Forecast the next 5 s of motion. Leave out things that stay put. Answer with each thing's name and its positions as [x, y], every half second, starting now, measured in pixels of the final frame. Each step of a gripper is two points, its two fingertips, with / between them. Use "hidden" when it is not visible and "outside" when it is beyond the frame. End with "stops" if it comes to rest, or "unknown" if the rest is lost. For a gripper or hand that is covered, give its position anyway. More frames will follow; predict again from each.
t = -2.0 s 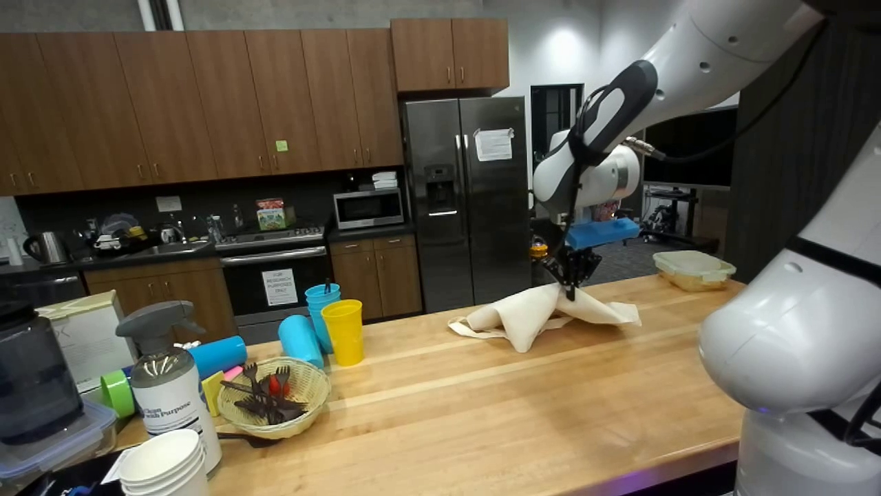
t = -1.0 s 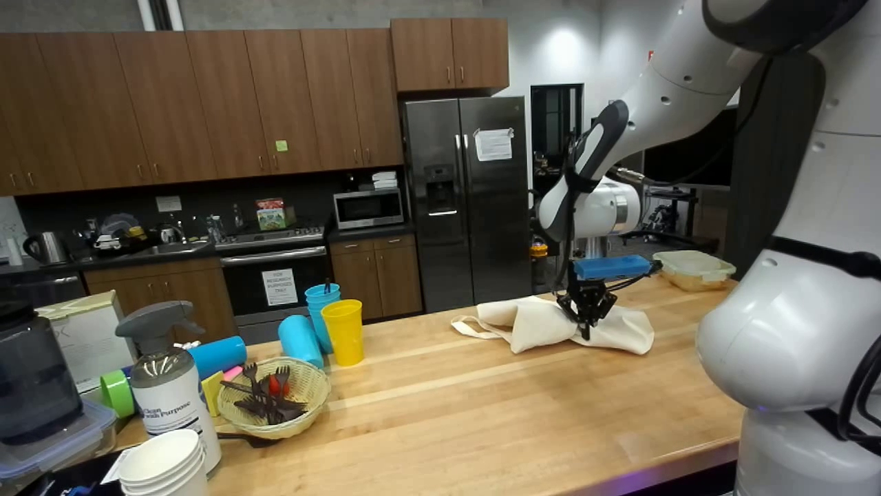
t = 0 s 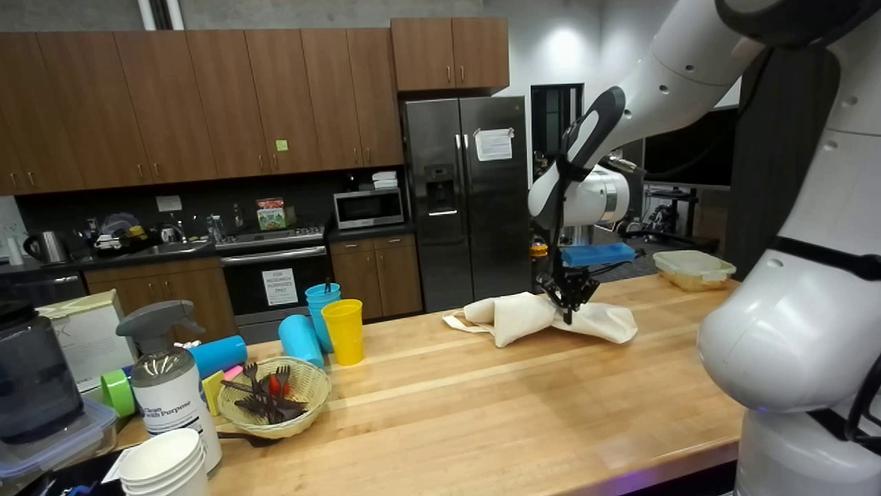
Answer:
cream canvas tote bag: [540, 318] [554, 323] [561, 325] [568, 325] [585, 318] [655, 298] [725, 236] [770, 177] [717, 146] [702, 158] [693, 174]
gripper: [570, 323]/[569, 323] [589, 339]/[587, 339] [596, 345]/[595, 345] [596, 345]/[594, 345] [615, 327]/[614, 327] [685, 268]/[684, 269] [776, 195]/[774, 195] [785, 109]/[783, 110] [736, 78]/[735, 79] [707, 83]/[707, 83] [697, 104]/[697, 105]

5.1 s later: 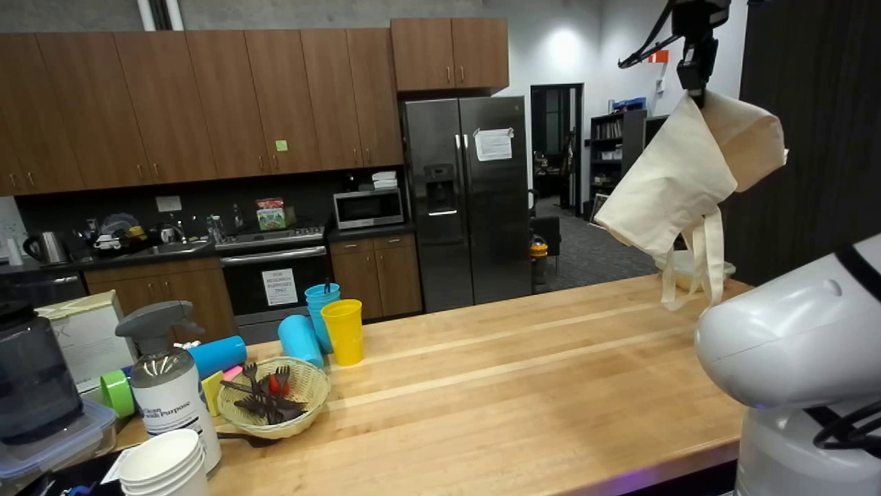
cream canvas tote bag: [692, 176] [695, 183] [695, 183] [695, 183] [690, 187] [649, 211] [609, 236] [575, 263] [553, 296] [531, 329] [512, 330]
gripper: [697, 107]/[697, 108] [699, 115]/[698, 116] [699, 115]/[698, 116] [699, 115]/[698, 116] [699, 115]/[698, 116] [688, 124]/[688, 125] [634, 160]/[634, 160] [567, 197]/[566, 198] [532, 241]/[531, 241] [525, 284]/[525, 285] [518, 271]/[518, 271]

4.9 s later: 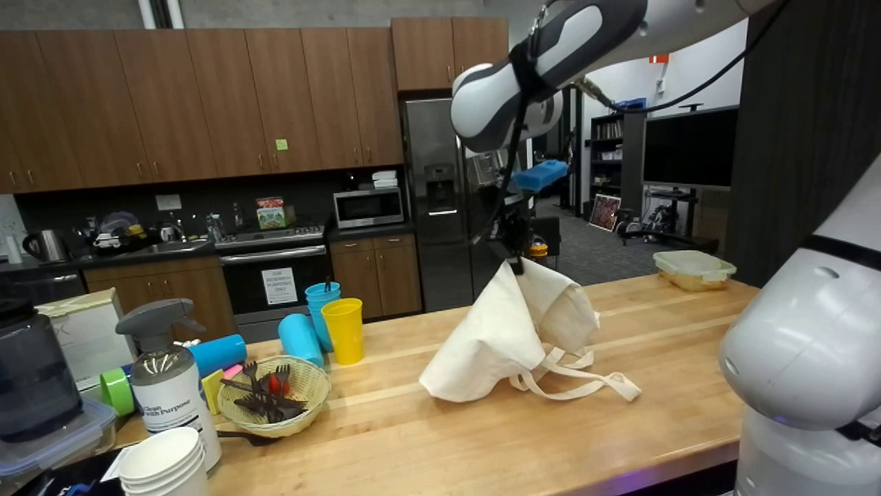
cream canvas tote bag: [515, 333] [492, 307] [487, 307] [487, 307] [487, 309] [483, 321] [479, 331] stops
gripper: [520, 274]/[519, 275] [505, 260]/[504, 261] [496, 266]/[495, 267] [494, 262]/[493, 263] [494, 269]/[494, 270] [481, 296]/[480, 297] [482, 313]/[481, 314] stops

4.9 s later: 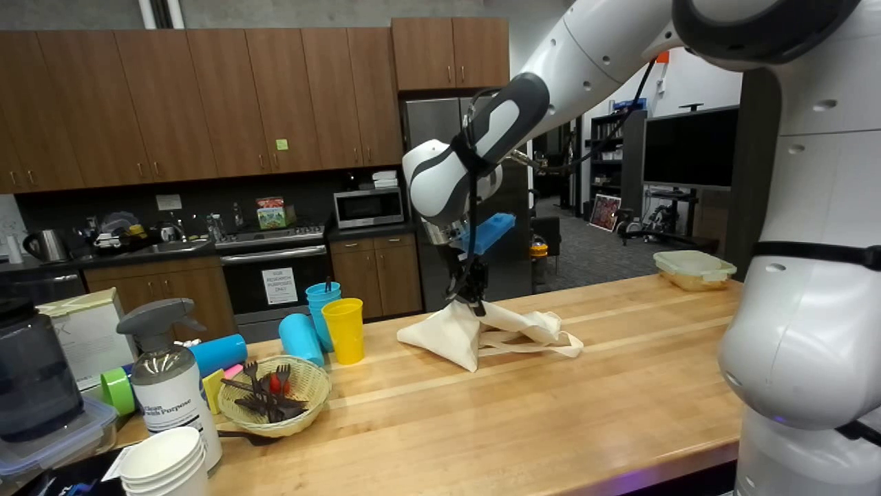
gripper: [483, 315]/[482, 315] [483, 315]/[482, 315] [483, 315]/[482, 315] [483, 315]/[482, 315] [483, 315]/[482, 315] [484, 316]/[483, 317] [485, 319]/[484, 320] [487, 321]/[487, 322] [494, 330]/[493, 331] [498, 336]/[496, 337] [503, 343]/[502, 344]

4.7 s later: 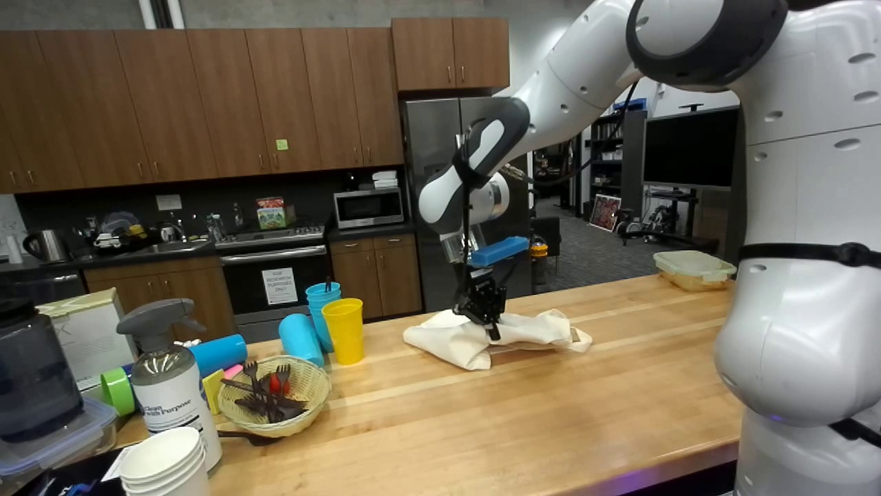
cream canvas tote bag: [490, 335] [499, 338] [509, 341] [518, 345] [526, 348] [533, 351] [539, 351] [539, 348] [535, 345] [534, 340] [536, 336]
gripper: [499, 339]/[498, 340] [509, 349]/[508, 350] [522, 363]/[520, 364] [522, 369]/[521, 370] [524, 376]/[522, 376] [533, 379]/[531, 379] [541, 378]/[539, 378] [539, 371]/[537, 372] [518, 357]/[516, 357] [512, 337]/[510, 337] [518, 318]/[517, 318]

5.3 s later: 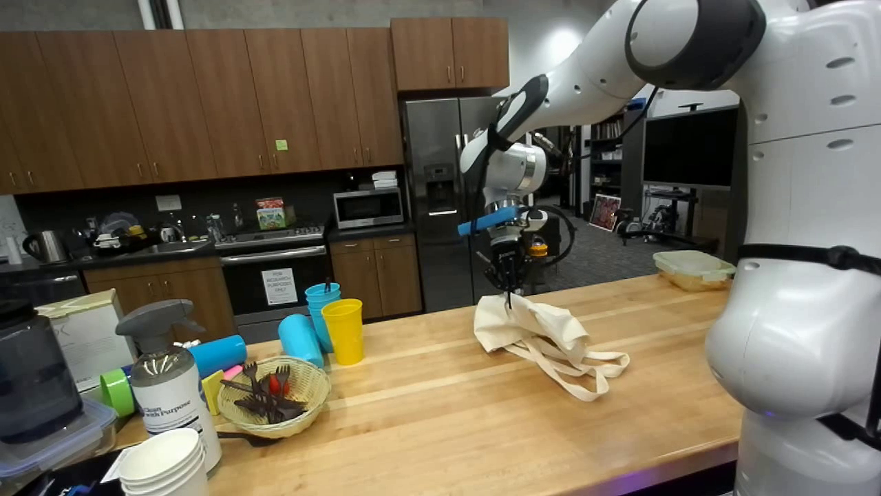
cream canvas tote bag: [537, 333] [533, 343] [531, 354] [526, 363] [520, 370] stops
gripper: [517, 310]/[515, 310] [506, 333]/[504, 333] [500, 359]/[499, 359] [495, 378]/[494, 378] [487, 387]/[486, 387] [480, 385]/[478, 385] stops

